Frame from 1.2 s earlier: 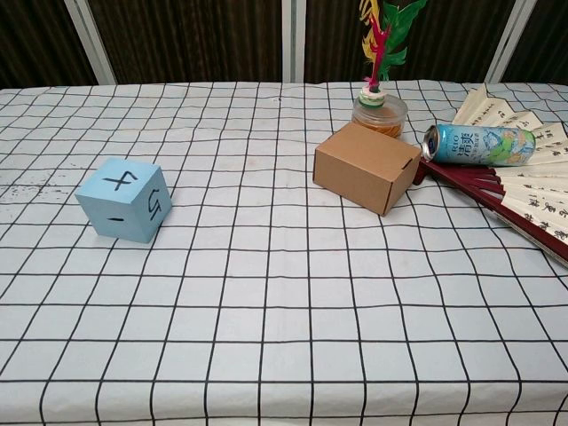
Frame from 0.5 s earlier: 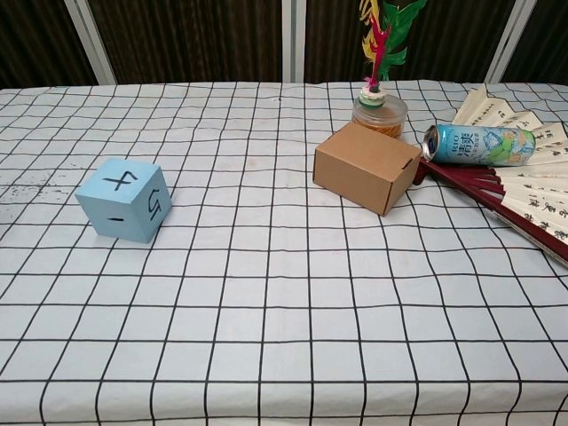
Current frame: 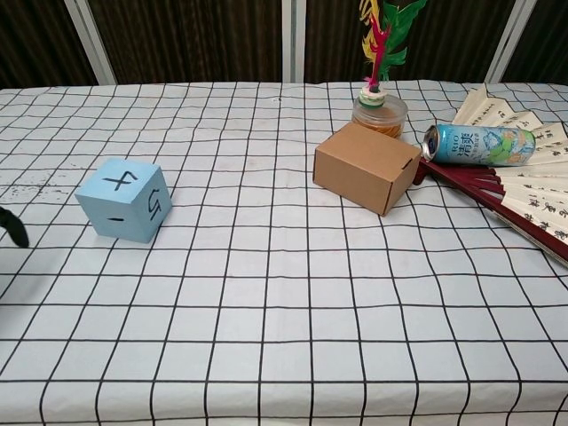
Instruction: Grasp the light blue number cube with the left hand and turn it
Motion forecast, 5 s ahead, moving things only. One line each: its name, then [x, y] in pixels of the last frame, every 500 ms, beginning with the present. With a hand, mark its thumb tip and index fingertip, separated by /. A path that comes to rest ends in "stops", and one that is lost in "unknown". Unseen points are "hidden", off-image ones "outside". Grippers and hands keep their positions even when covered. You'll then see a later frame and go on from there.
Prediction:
light blue number cube: [124, 200] [125, 199] [129, 196] [137, 194] [141, 193] [141, 193] [142, 193] [147, 189] [153, 183] [153, 176] [146, 168]
left robot hand: [0, 288]/[25, 246] [29, 271]/[96, 220] [65, 256]/[129, 211] [96, 251]/[157, 210] [116, 236]/[177, 206] [125, 220]/[191, 199] [95, 215]/[154, 207] [101, 208]/[155, 204] [124, 189]/[172, 188] [135, 169]/[178, 170] [139, 150]/[175, 151]

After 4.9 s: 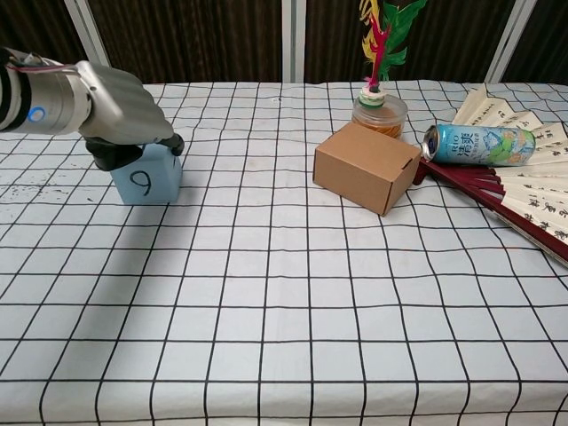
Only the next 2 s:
light blue number cube: [146, 169] [140, 162] [125, 160] [116, 160] [115, 160]
left robot hand: [140, 152]/[177, 154] [131, 138]/[164, 138] [113, 125]/[137, 124] [93, 114]/[105, 124] [52, 72]/[90, 49]

